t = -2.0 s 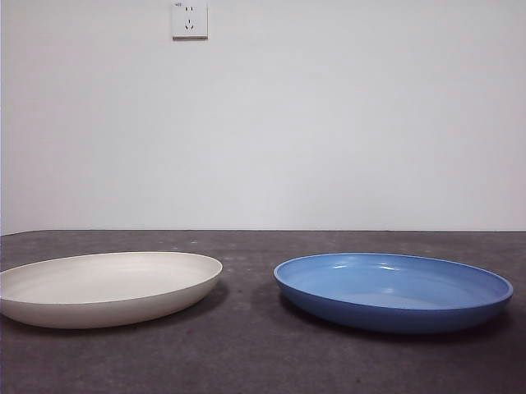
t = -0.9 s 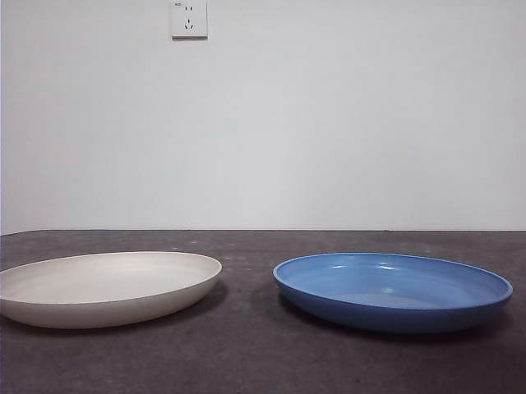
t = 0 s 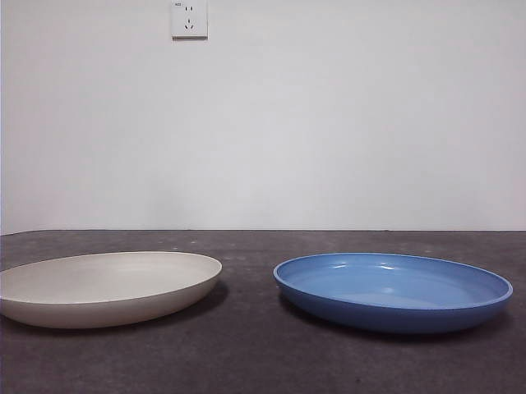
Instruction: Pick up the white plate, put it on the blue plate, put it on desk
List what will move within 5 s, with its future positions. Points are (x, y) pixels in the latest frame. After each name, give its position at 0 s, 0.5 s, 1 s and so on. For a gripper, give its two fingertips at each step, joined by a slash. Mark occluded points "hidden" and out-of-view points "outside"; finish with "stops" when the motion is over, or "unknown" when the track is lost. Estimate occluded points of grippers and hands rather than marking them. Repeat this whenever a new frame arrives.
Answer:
left gripper: outside outside outside outside (53, 1)/(0, 37) (70, 86)/(0, 132) (79, 169)/(1, 223) (81, 214)/(1, 264) (73, 244)/(7, 277) (41, 272)/(15, 284) (28, 281)/(18, 285)

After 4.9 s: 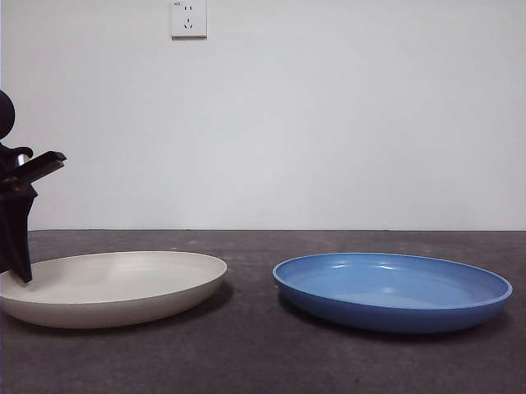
white plate: (112, 290) (115, 277) (184, 203) (294, 205) (371, 225) (389, 260) (394, 273) (390, 280) stops
left gripper: (28, 282)/(18, 286) (26, 276)/(18, 280) (99, 195)/(90, 199) (199, 194)/(190, 197) (271, 209)/(261, 212) (289, 241)/(280, 244) (294, 255)/(285, 258) (306, 247)/(278, 254) (335, 174)/(269, 206) (339, 102)/(267, 146) outside

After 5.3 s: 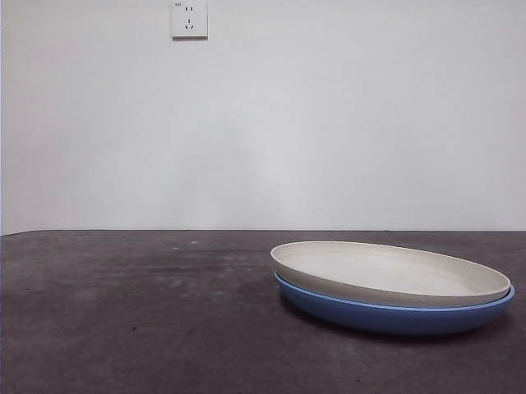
white plate: (390, 280) (390, 280) (390, 280) (390, 280) (390, 280) (390, 280) (390, 280) (389, 280) (390, 270) (383, 255) (293, 244)
blue plate: (394, 295) (394, 295) (394, 295) (394, 295) (394, 295) (394, 295) (394, 295) (393, 295) (395, 284) (389, 269) (301, 259)
right gripper: outside outside outside (436, 90)/(516, 148) (427, 136)/(507, 187) (418, 202)/(496, 247) (416, 241)/(492, 285) (435, 270)/(478, 291) (458, 267)/(477, 275) (465, 251)/(475, 255) (383, 241)/(392, 245)

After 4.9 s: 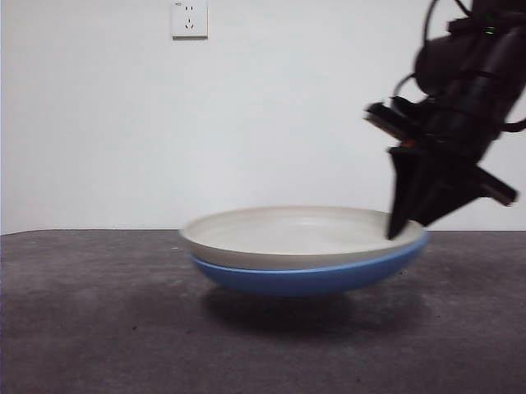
white plate: (302, 242) (235, 257) (240, 278) (243, 283) stops
blue plate: (309, 257) (241, 272) (245, 294) (247, 300) stops
right gripper: (390, 239)/(399, 242) (334, 258)/(344, 262) (332, 276)/(355, 286) (325, 256)/(381, 284) (332, 152)/(415, 195) outside outside outside outside outside outside

